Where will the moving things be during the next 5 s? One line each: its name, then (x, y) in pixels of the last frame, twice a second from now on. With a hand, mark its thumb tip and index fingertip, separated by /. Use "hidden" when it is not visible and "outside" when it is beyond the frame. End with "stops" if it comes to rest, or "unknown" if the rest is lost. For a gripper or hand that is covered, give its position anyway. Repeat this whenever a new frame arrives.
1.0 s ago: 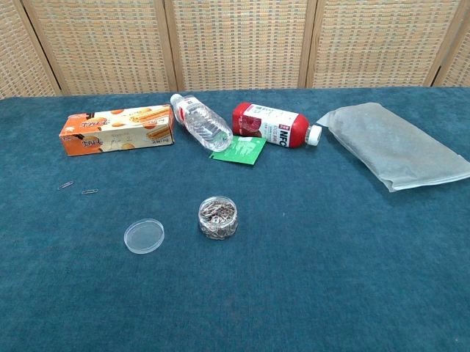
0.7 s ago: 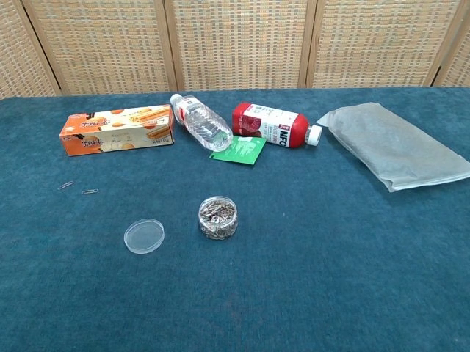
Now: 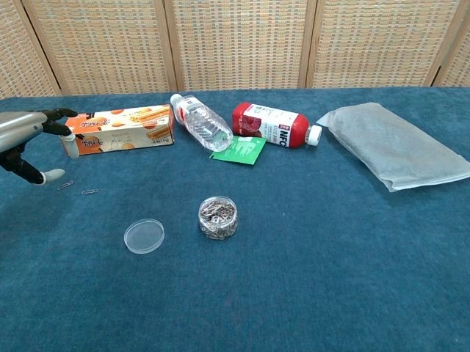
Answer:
metal paper clip: (90, 191) (90, 191) (90, 191) (90, 193) (88, 193) (91, 193) (97, 194) (107, 185) (180, 170) (214, 187) (220, 201)
five-fingered robot hand: (64, 172)/(75, 157) (76, 186)/(84, 175) (82, 197)/(88, 187) (86, 197)/(90, 192) (87, 194)/(90, 192) (90, 193)/(93, 193) (95, 192)/(99, 195) (104, 182)/(108, 186) (177, 167)/(182, 172) (211, 183)/(215, 188) (217, 196)/(222, 202)

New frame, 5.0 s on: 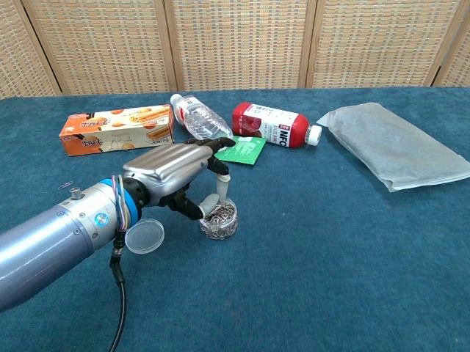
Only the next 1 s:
metal paper clip: (220, 201) (219, 211) (219, 211)
five-fingered robot hand: (217, 196)/(222, 202) (218, 213)/(244, 140) (91, 140)/(105, 45)

